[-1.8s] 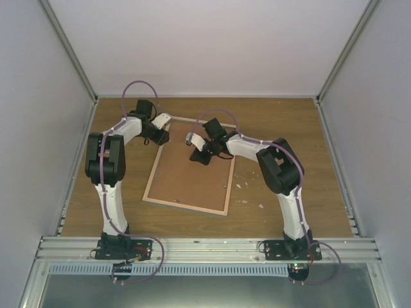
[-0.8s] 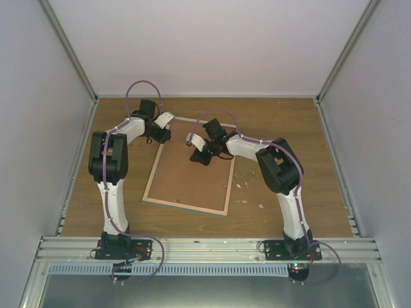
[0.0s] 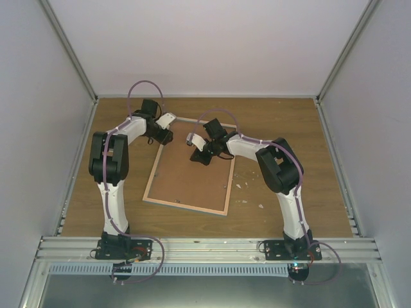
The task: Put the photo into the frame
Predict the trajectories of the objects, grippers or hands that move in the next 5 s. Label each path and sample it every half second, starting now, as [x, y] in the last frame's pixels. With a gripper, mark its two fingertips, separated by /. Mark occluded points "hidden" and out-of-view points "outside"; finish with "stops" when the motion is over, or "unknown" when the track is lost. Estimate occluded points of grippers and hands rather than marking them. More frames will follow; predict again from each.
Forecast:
robot's right gripper: [191, 159]/[192, 157] [191, 159]/[192, 157] [191, 159]/[192, 157] [189, 156]/[190, 153] [178, 136]/[179, 134] [175, 140]/[176, 138] [171, 138]/[173, 133] [174, 145]/[175, 140] [175, 145]/[176, 141] [176, 143]/[177, 138] [178, 141]/[180, 137]

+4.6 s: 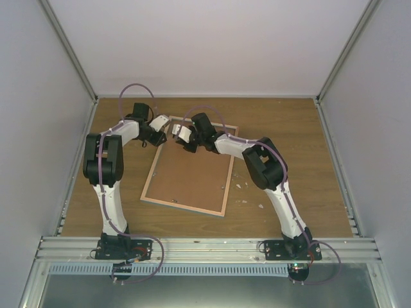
wooden picture frame with brown backing: [193, 164] [192, 163] [192, 162] [194, 166] [199, 172] [202, 178] stops
robot's left gripper: [160, 137]/[166, 141] [162, 136]/[166, 140] [163, 135]/[166, 138] [166, 145]/[170, 148] [167, 150]/[175, 153] [165, 142]/[173, 145] [165, 148]/[173, 151] [163, 149]/[171, 152] [163, 148]/[171, 151] [163, 148]/[171, 151] [162, 139]/[171, 144]
robot's right gripper: [177, 142]/[178, 138] [179, 140]/[180, 137] [181, 139]/[182, 136] [195, 128]/[198, 121] [219, 128]/[225, 117] [217, 134]/[221, 124] [218, 143]/[223, 133] [221, 141]/[225, 133] [225, 139]/[229, 134] [227, 138]/[231, 132] [217, 134]/[221, 126]

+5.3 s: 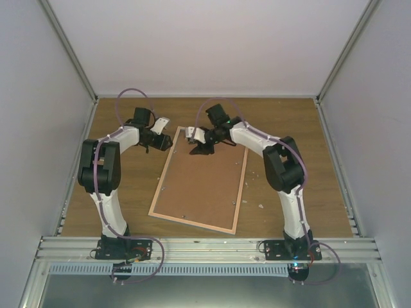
robot's left gripper: [162, 141]/[172, 144] [160, 145]/[169, 147] [161, 147]/[170, 149] [161, 147]/[170, 149] [161, 147]/[170, 149] [161, 147]/[170, 149] [161, 147]/[170, 149] [165, 150]/[175, 154] [166, 149]/[175, 154] [167, 148]/[173, 154] [169, 142]/[175, 149]
robot's right gripper: [191, 153]/[190, 143] [181, 159]/[178, 149] [175, 152]/[175, 144] [177, 144]/[178, 136] [175, 147]/[175, 136] [174, 151]/[171, 137] [176, 154]/[172, 139] [191, 140]/[191, 124] [208, 140]/[211, 127] [212, 139]/[216, 127] [215, 143]/[219, 131]

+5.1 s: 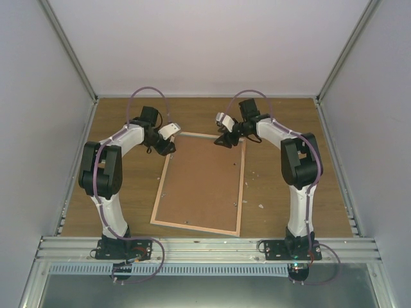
wooden picture frame with brown backing: [202, 182] [202, 181] [199, 181] [195, 182] [191, 183] [189, 182] [196, 177] [202, 173] stops
robot's left gripper: [169, 143]/[175, 151] [167, 151]/[173, 157] [167, 150]/[170, 153] [163, 147]/[170, 152] [152, 142]/[158, 145] [147, 159]/[151, 161] [153, 166]/[156, 168] [158, 163]/[165, 174] [168, 171]/[168, 189] [159, 190]/[167, 203] [165, 193]/[171, 203]
robot's right gripper: [215, 143]/[219, 131] [218, 141]/[223, 130] [220, 140]/[225, 129] [234, 146]/[240, 136] [245, 168]/[249, 162] [244, 176]/[247, 172] [232, 145]/[236, 141] [237, 146]/[244, 140] [240, 149]/[247, 144] [246, 167]/[253, 162] [247, 170]/[254, 165]

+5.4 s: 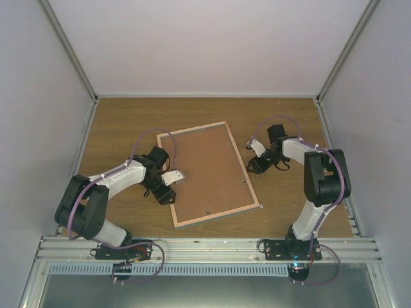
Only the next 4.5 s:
wooden picture frame with brown backing: [204, 172] [202, 166] [200, 162] [200, 162] [201, 163] [202, 164] [202, 164] [202, 164] [201, 164] [199, 165]
robot's left gripper: [166, 192]/[174, 202] [163, 180]/[172, 188] [160, 172]/[167, 177] [160, 173]/[166, 178] [160, 170]/[167, 175] [159, 165]/[167, 172] stops
robot's right gripper: [247, 170]/[253, 165] [244, 171]/[250, 166] [240, 172]/[245, 167] [240, 172]/[245, 167] [238, 169]/[243, 164] [236, 171]/[243, 158] [235, 187]/[244, 168] [233, 184]/[245, 167] [233, 186]/[243, 174] [234, 182]/[241, 174]

